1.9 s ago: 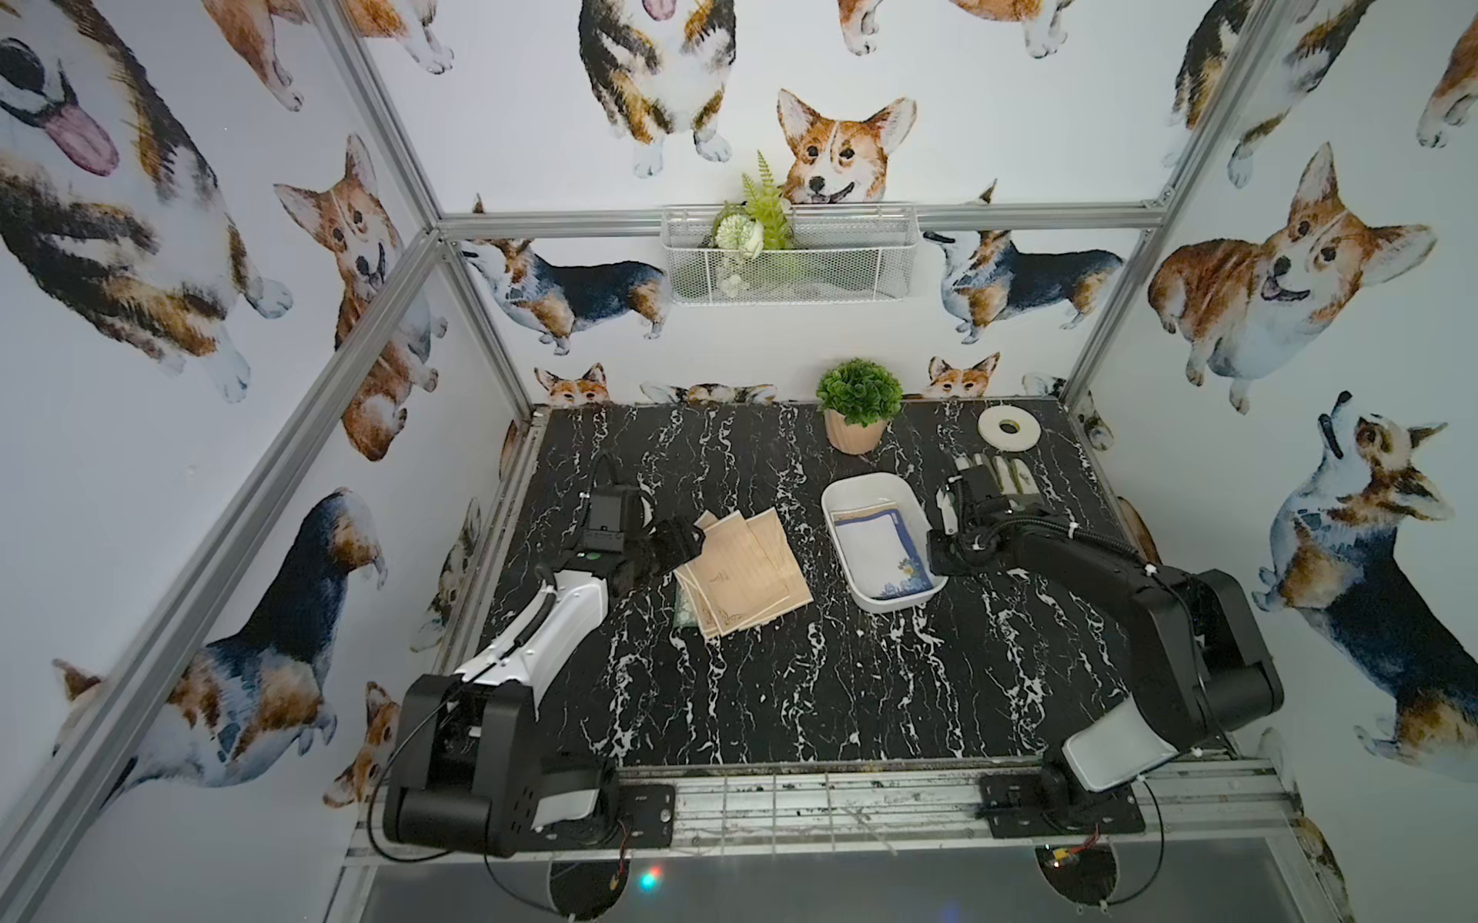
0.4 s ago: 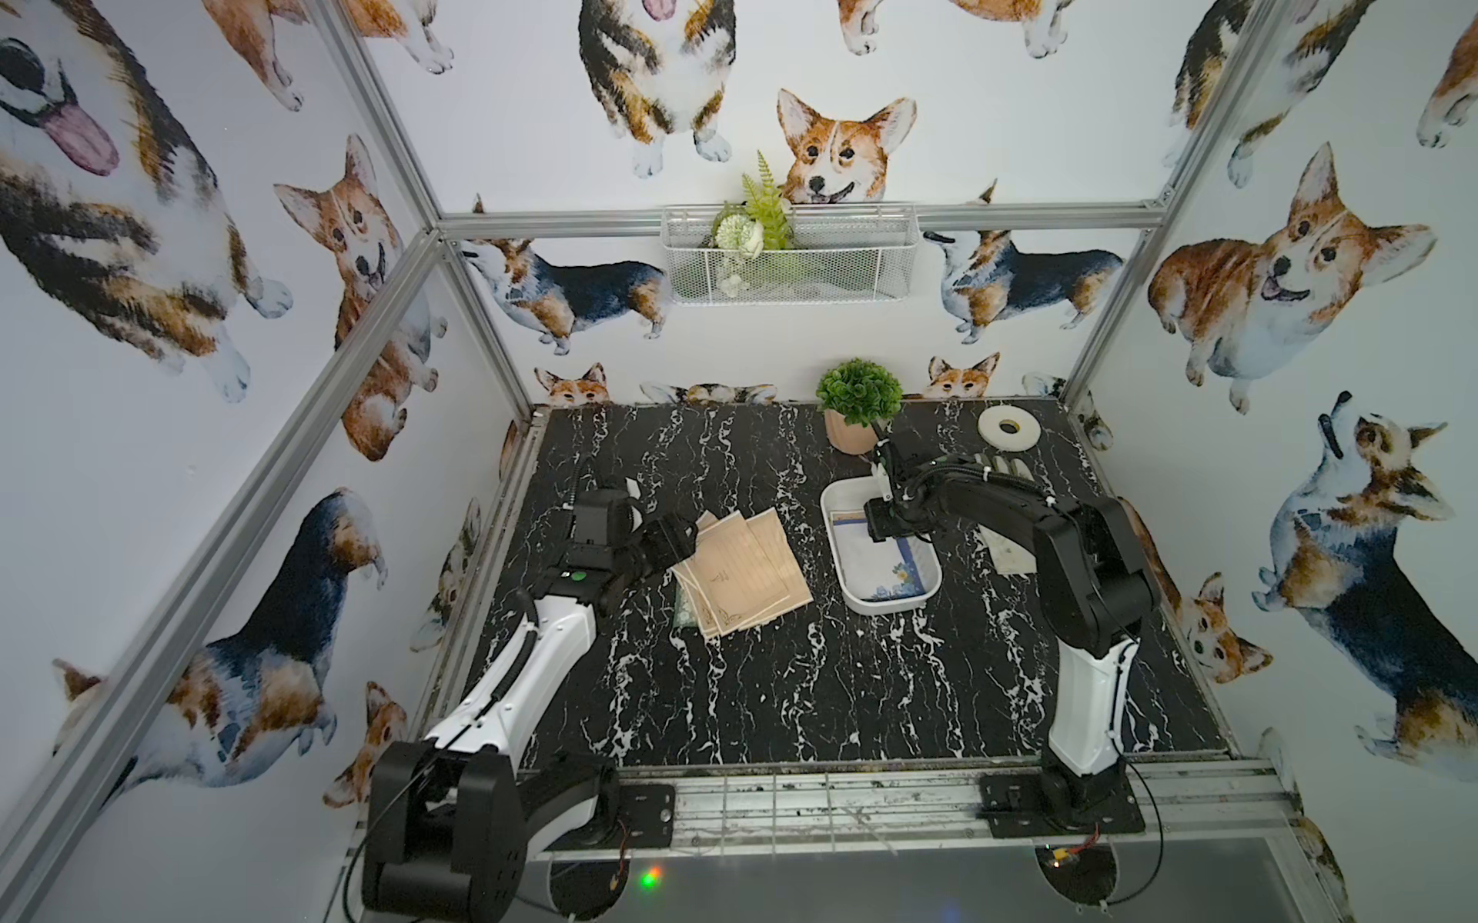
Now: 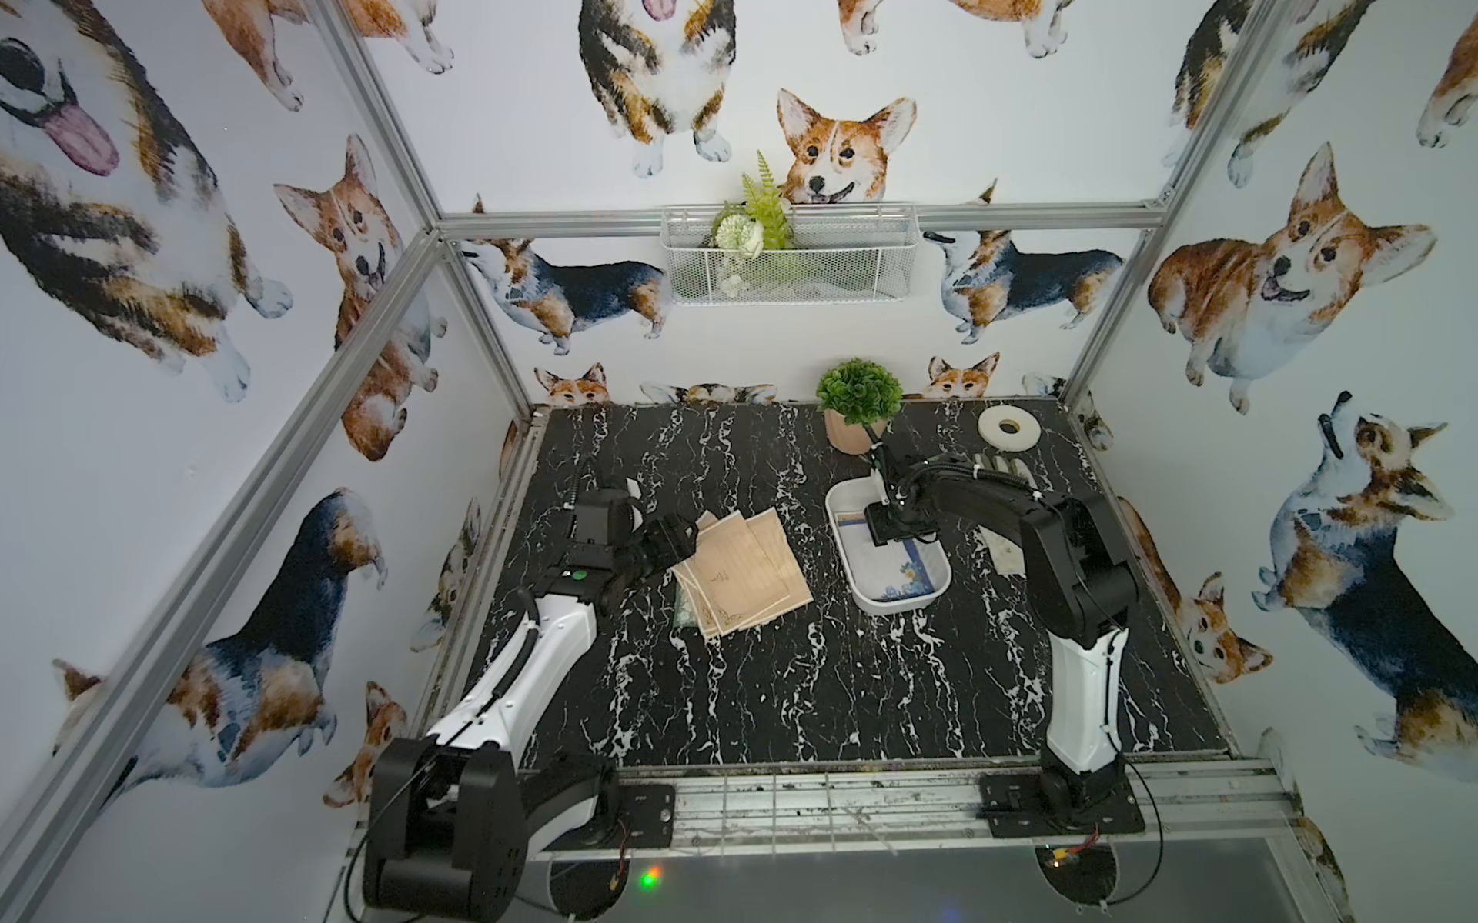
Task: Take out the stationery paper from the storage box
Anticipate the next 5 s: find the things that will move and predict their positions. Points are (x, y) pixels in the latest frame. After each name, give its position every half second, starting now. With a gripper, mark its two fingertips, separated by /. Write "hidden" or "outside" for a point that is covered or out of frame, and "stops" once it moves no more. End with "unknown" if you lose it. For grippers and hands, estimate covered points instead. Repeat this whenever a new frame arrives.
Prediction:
blue-bordered stationery paper: (884, 558) (887, 558) (887, 558) (887, 557) (890, 556) (893, 557) (894, 557) (895, 552) (900, 543) (902, 521) (887, 498)
robot's left gripper: (661, 546)/(696, 528) (660, 546)/(695, 527) (658, 545)/(694, 527) (658, 547)/(693, 528) (658, 548)/(693, 529) (657, 550)/(692, 531) (657, 551)/(691, 531) (657, 551)/(692, 532) (663, 548)/(696, 529) (710, 518)/(728, 502) (797, 503)/(804, 496)
robot's right gripper: (875, 537)/(906, 530) (881, 544)/(901, 540) (887, 539)/(889, 538) (894, 528)/(896, 528) (885, 538)/(922, 530) (889, 553)/(928, 547) (899, 548)/(923, 545) (912, 543)/(914, 543) (913, 526)/(915, 526) (922, 501)/(924, 501) (911, 475)/(913, 475)

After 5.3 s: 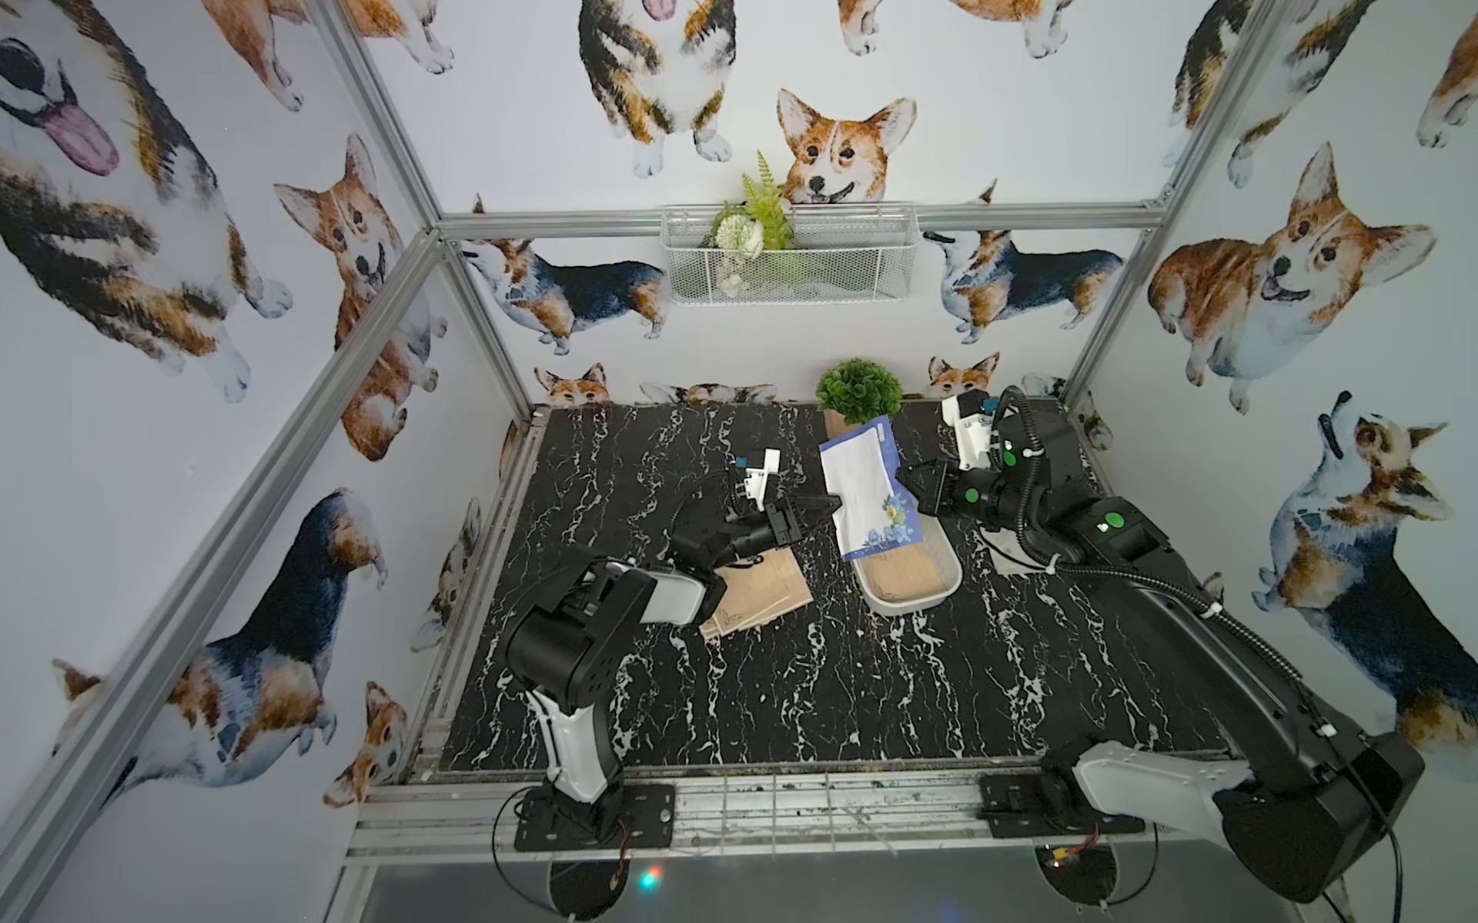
blue-bordered stationery paper: (871, 491) (859, 497) (838, 498) (826, 518) (821, 532) (820, 535) (820, 535) (764, 540) (734, 559) (727, 573) (725, 575)
robot's left gripper: (832, 507)/(839, 502) (844, 502)/(844, 502) (824, 497)/(824, 497) (812, 525)/(812, 525) (809, 533)/(809, 533) (795, 524)/(809, 533) (801, 532)/(801, 532) (749, 529)/(750, 529) (721, 561)/(721, 561) (678, 571)/(707, 560) (637, 553)/(681, 539)
robot's right gripper: (897, 473)/(899, 473) (885, 481)/(886, 481) (891, 483)/(927, 485) (871, 479)/(880, 481) (837, 512)/(840, 510) (838, 513)/(839, 513) (836, 512)/(837, 512) (837, 519)/(851, 516) (857, 522)/(889, 522) (876, 543)/(916, 542) (881, 550)/(923, 545)

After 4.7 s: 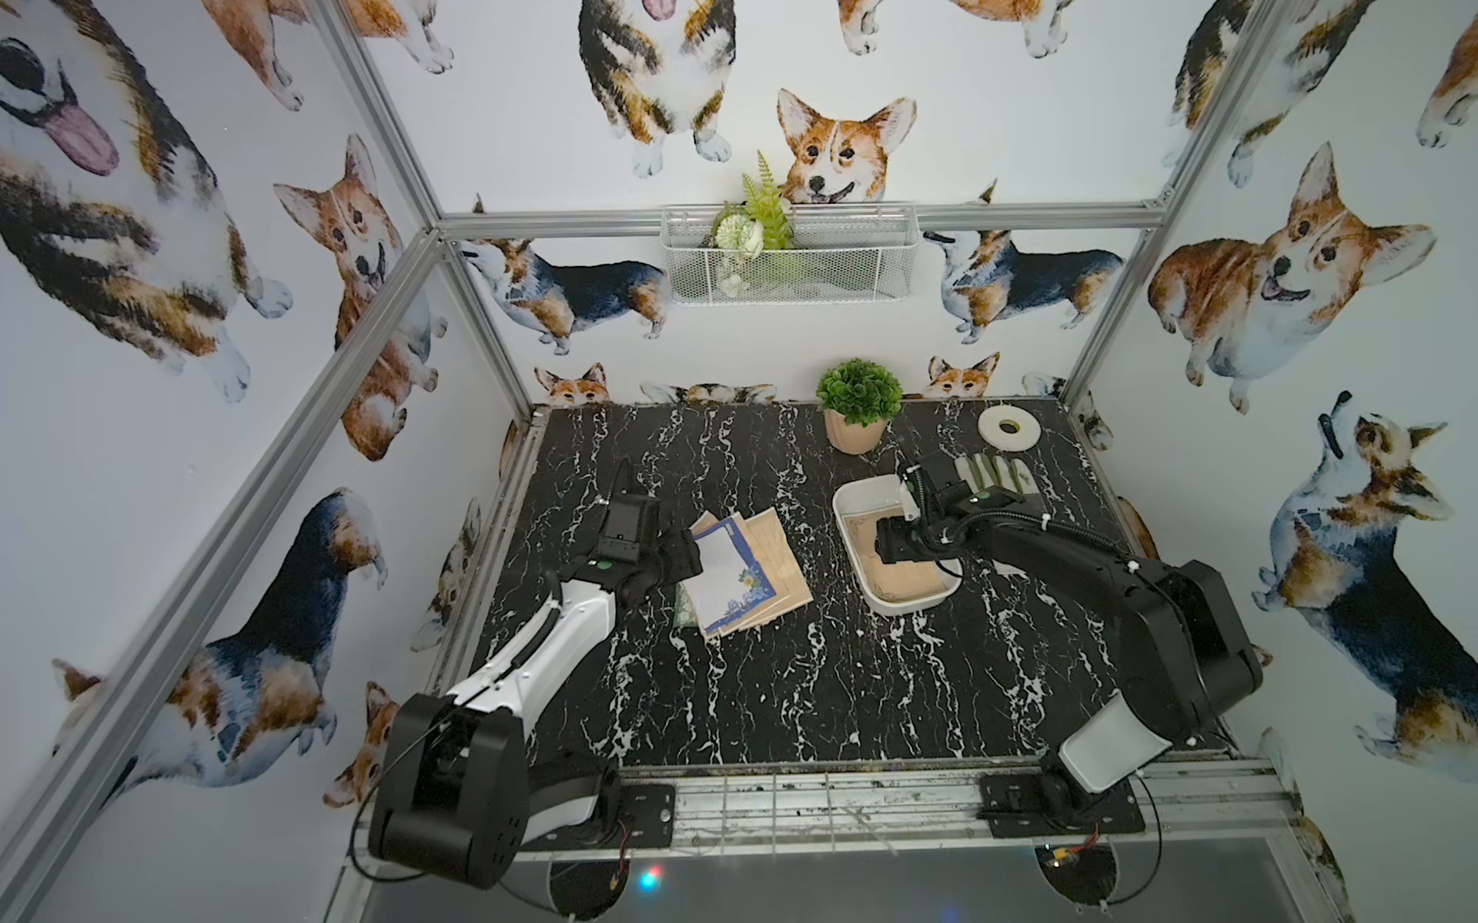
tan stationery paper: (894, 556) (896, 554) (901, 549) (900, 542) (898, 535) (898, 533) (899, 527) (898, 497) (875, 504) (863, 511) (853, 519)
robot's left gripper: (658, 562)/(697, 550) (637, 556)/(681, 542) (638, 557)/(682, 543) (638, 558)/(681, 544) (649, 556)/(692, 543) (694, 544)/(729, 532) (699, 543)/(733, 531) (759, 523)/(778, 506) (815, 525)/(836, 511) (837, 516)/(847, 509) (845, 511)/(845, 511)
robot's right gripper: (877, 548)/(916, 545) (885, 556)/(928, 549) (891, 559)/(931, 557) (903, 549)/(911, 549) (910, 542)/(912, 542) (910, 542)/(922, 542) (916, 537)/(918, 537) (927, 508)/(930, 508) (896, 511)/(898, 511) (877, 519)/(880, 518) (863, 522)/(891, 519)

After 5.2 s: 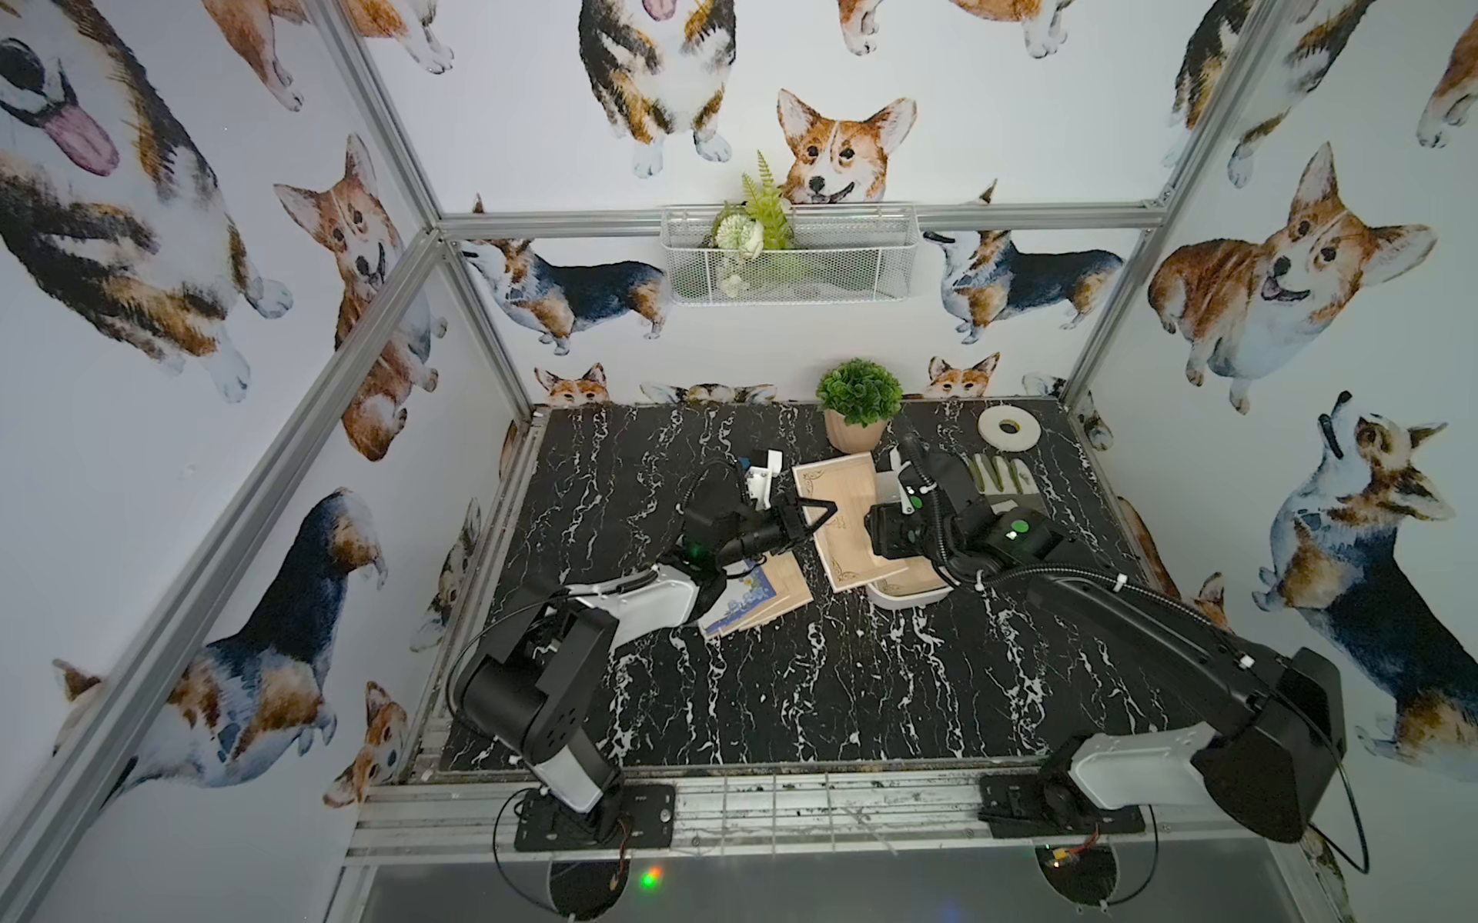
tan stationery paper: (850, 521) (851, 520) (840, 516) (810, 509) (760, 503) (719, 542) (700, 570) (702, 587) stops
robot's left gripper: (835, 508)/(836, 508) (836, 509)/(836, 508) (836, 502)/(836, 502) (832, 501)/(832, 501) (743, 494)/(743, 494) (692, 504)/(692, 503) (687, 568)/(689, 566) (618, 586)/(656, 560) (610, 592)/(648, 565) (610, 593)/(648, 566) (622, 586)/(658, 559)
robot's right gripper: (866, 521)/(905, 517) (874, 515)/(899, 517) (861, 521)/(866, 522) (866, 516)/(867, 516) (870, 516)/(893, 520) (889, 536)/(925, 542) (899, 548)/(939, 549) (906, 559)/(935, 558) (917, 555)/(920, 555) (916, 536)/(918, 536) (922, 528)/(925, 528)

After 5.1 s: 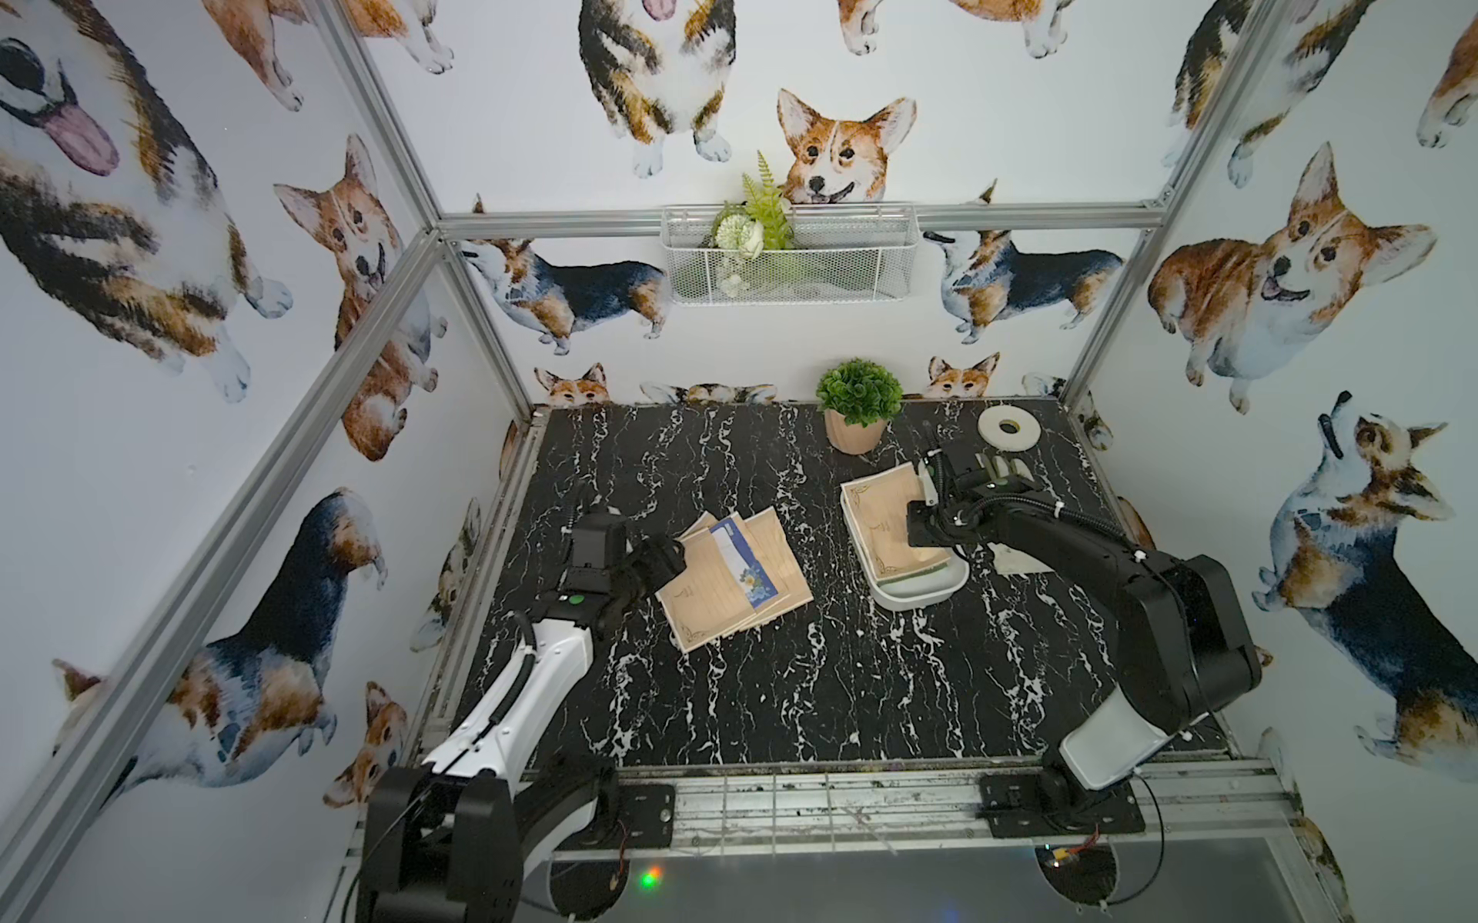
tan stationery paper: (896, 524) (894, 524) (896, 521) (896, 521) (901, 519) (898, 519) (903, 519) (885, 511) (852, 497) stops
robot's left gripper: (649, 572)/(682, 547) (794, 500)/(815, 485) (851, 486)/(867, 473) (843, 495)/(864, 485) (852, 510)/(874, 499) (856, 517)/(879, 507) (888, 510)/(888, 510) (860, 498)/(860, 498) (837, 490)/(837, 489) stops
robot's right gripper: (919, 531)/(922, 531) (916, 532)/(918, 532) (915, 530)/(917, 530) (917, 530)/(919, 530) (921, 527)/(924, 527) (921, 527)/(923, 527) (923, 530)/(925, 530) (926, 515)/(965, 515) (879, 508)/(892, 502) (874, 506)/(874, 506) (879, 512)/(879, 512)

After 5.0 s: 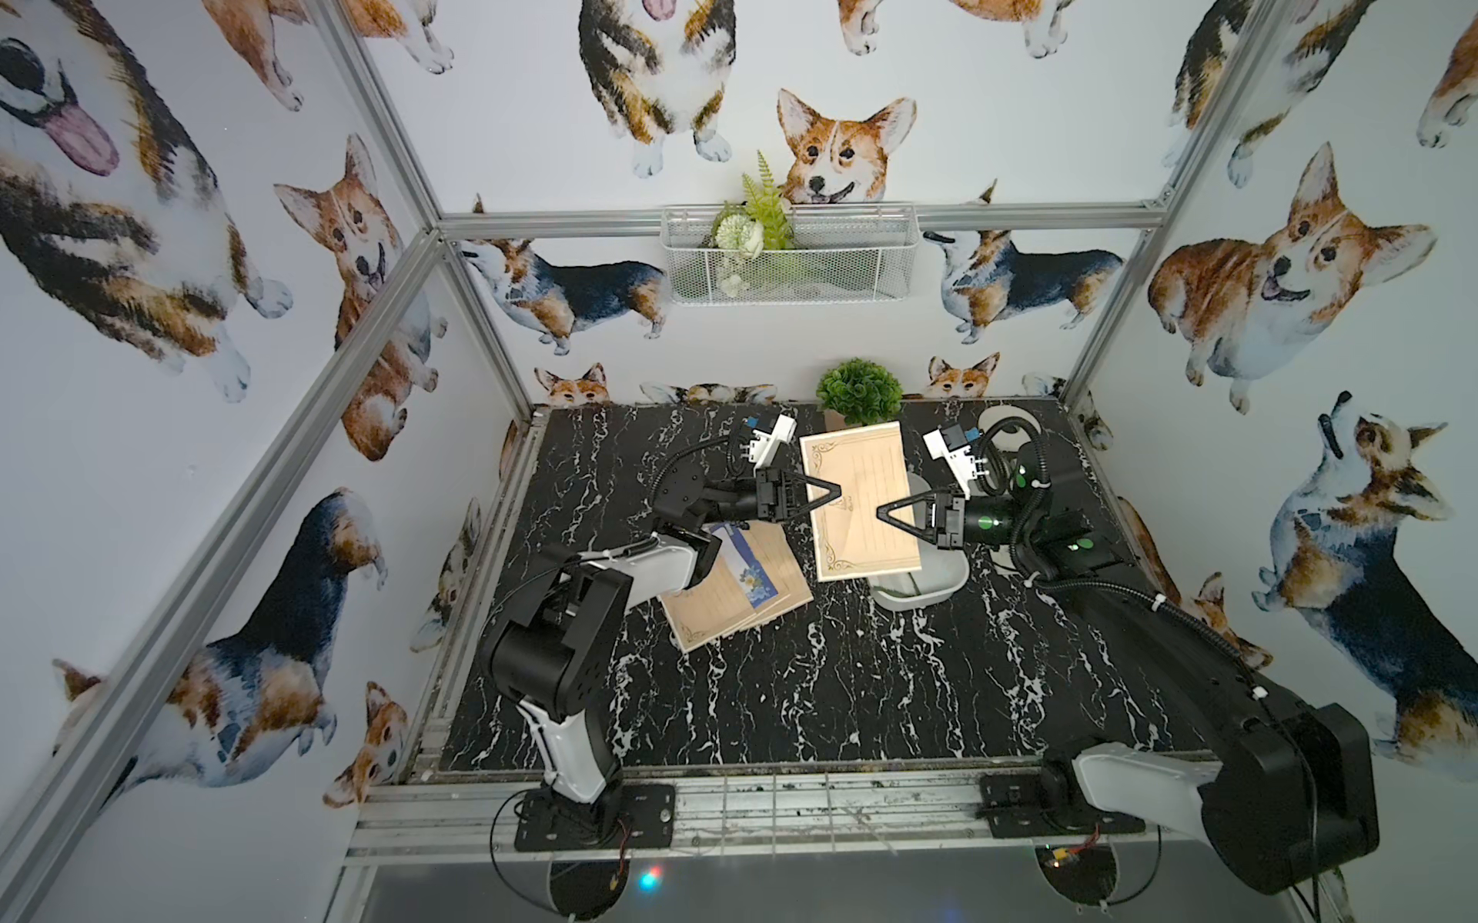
tan stationery paper: (859, 501) (852, 496) (829, 461) (760, 479) (726, 556) (712, 577) stops
robot's left gripper: (839, 491)/(839, 491) (833, 486)/(833, 486) (812, 452)/(811, 452) (742, 480)/(743, 480) (712, 549)/(713, 549) (646, 573)/(686, 554) (679, 543)/(713, 530) (795, 524)/(827, 513) (834, 532)/(865, 523) (838, 543)/(868, 534) (850, 543)/(861, 539)
robot's right gripper: (879, 512)/(879, 512) (881, 519)/(881, 519) (884, 519)/(894, 512) (888, 519)/(920, 518) (867, 550)/(904, 542) (878, 551)/(916, 541) (907, 532)/(909, 532) (917, 539)/(918, 539) (909, 552)/(911, 552) (892, 549)/(894, 549) (885, 548)/(887, 548)

